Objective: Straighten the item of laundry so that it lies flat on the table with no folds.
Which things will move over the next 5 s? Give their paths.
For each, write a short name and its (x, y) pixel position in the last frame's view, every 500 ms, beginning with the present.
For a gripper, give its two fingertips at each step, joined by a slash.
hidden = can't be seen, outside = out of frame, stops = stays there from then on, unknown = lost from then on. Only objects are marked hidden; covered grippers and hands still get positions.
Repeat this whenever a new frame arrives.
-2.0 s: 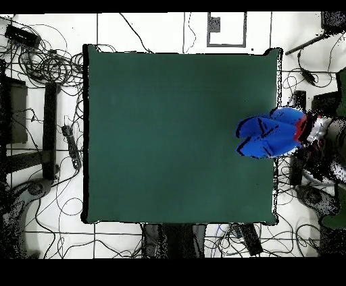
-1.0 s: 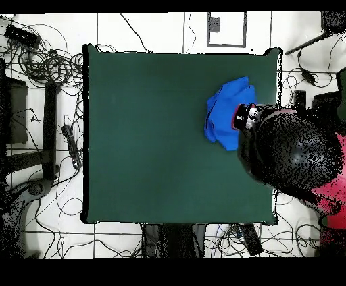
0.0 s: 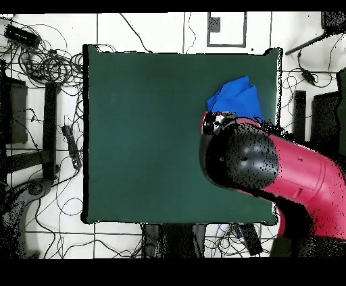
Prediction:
gripper: (233, 117)/(233, 117) (264, 122)/(264, 122) (297, 122)/(297, 122) (300, 122)/(300, 122) (286, 122)/(286, 122) (285, 120)/(285, 120) (285, 119)/(285, 119) (279, 123)/(279, 123) (272, 128)/(272, 128) (269, 130)/(269, 130) (256, 141)/(256, 141)

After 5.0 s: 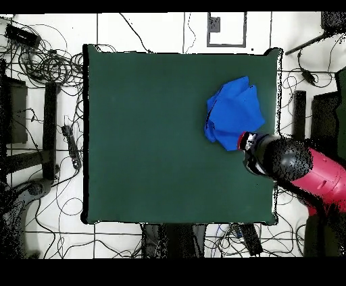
gripper: (256, 141)/(256, 141) (250, 139)/(252, 139) (242, 138)/(254, 142) (237, 141)/(248, 144) (234, 142)/(245, 145) (235, 135)/(246, 139) (240, 122)/(253, 125) (241, 107)/(253, 110) (236, 111)/(248, 114) (233, 119)/(244, 122) (229, 123)/(240, 126)

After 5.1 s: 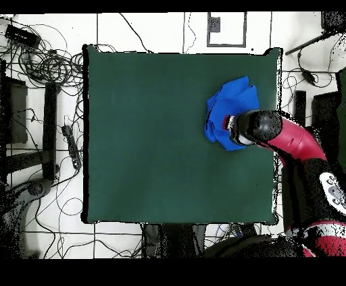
gripper: (229, 123)/(239, 126) (227, 122)/(237, 125) (230, 123)/(240, 126) (240, 124)/(250, 127) (254, 123)/(265, 126) (259, 122)/(270, 125) (257, 124)/(268, 127) (249, 127)/(260, 129) (243, 128)/(253, 130) (236, 130)/(247, 132) (234, 131)/(244, 133)

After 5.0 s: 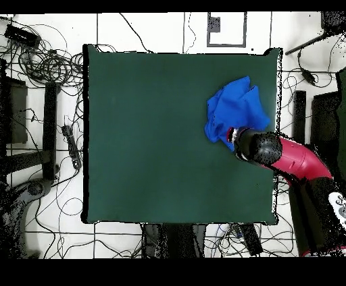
blue cloth garment: (236, 115) (236, 115) (236, 115) (236, 115) (236, 115) (236, 115) (238, 114) (240, 113) (241, 114) (241, 114) (245, 118)
gripper: (234, 131)/(244, 133) (234, 131)/(244, 133) (232, 132)/(243, 134) (231, 137)/(241, 139) (227, 141)/(237, 143) (226, 141)/(237, 143) (239, 134)/(248, 136) (253, 132)/(256, 132) (256, 133)/(256, 133) (259, 134)/(259, 134) (266, 144)/(266, 144)

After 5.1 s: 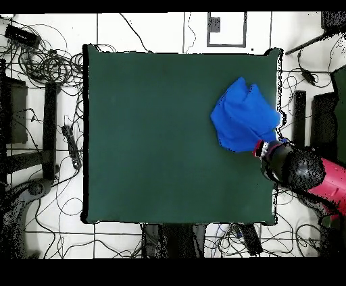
blue cloth garment: (246, 119) (254, 130) (276, 155) (298, 177) (309, 184) (300, 175) (284, 169) (272, 163) (262, 159) (249, 153) (233, 148)
gripper: (267, 144)/(267, 144) (278, 150)/(278, 150) (306, 166)/(306, 166) (333, 192)/(333, 192) outside (340, 192)/(340, 192) (317, 178)/(317, 178) (294, 170)/(294, 170) (273, 170)/(273, 170) (254, 162)/(254, 162) (242, 155)/(242, 155)

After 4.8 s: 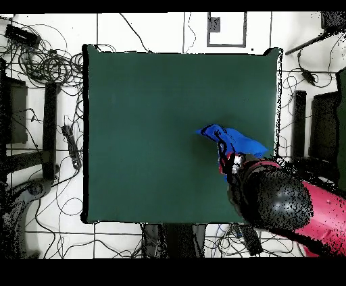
blue cloth garment: (238, 149) (225, 147) (213, 153) (187, 157) (173, 160) (179, 168) (180, 175) stops
gripper: (245, 157)/(245, 157) (237, 154)/(237, 154) (224, 162)/(224, 162) (194, 169)/(194, 169) (170, 176)/(170, 176) (187, 184)/(187, 184) (176, 203)/(176, 203) (155, 206)/(155, 206) (207, 194)/(210, 195) (226, 191)/(240, 200) (244, 184)/(256, 193)

